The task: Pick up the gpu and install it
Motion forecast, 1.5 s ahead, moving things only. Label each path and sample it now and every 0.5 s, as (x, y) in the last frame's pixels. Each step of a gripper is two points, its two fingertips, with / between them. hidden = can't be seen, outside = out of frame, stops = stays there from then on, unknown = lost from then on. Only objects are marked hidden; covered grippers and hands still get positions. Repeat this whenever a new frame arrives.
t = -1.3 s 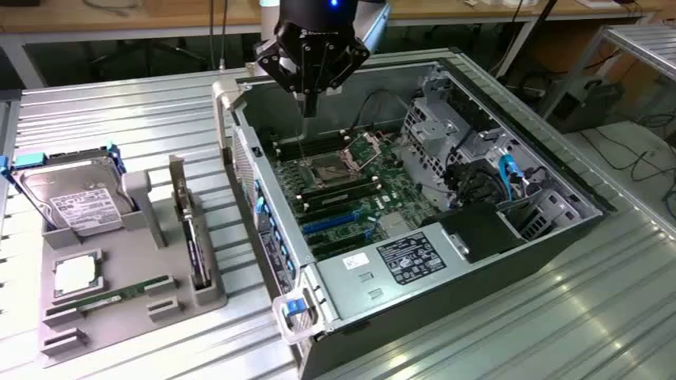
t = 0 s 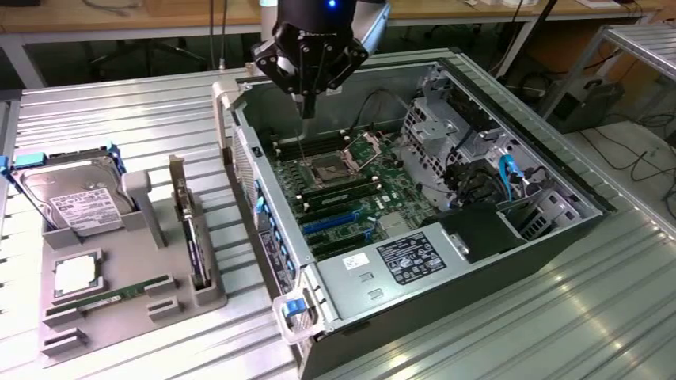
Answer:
gripper: (306, 115)/(305, 115) (296, 121)/(296, 121) (281, 128)/(280, 128) (256, 136)/(255, 136)

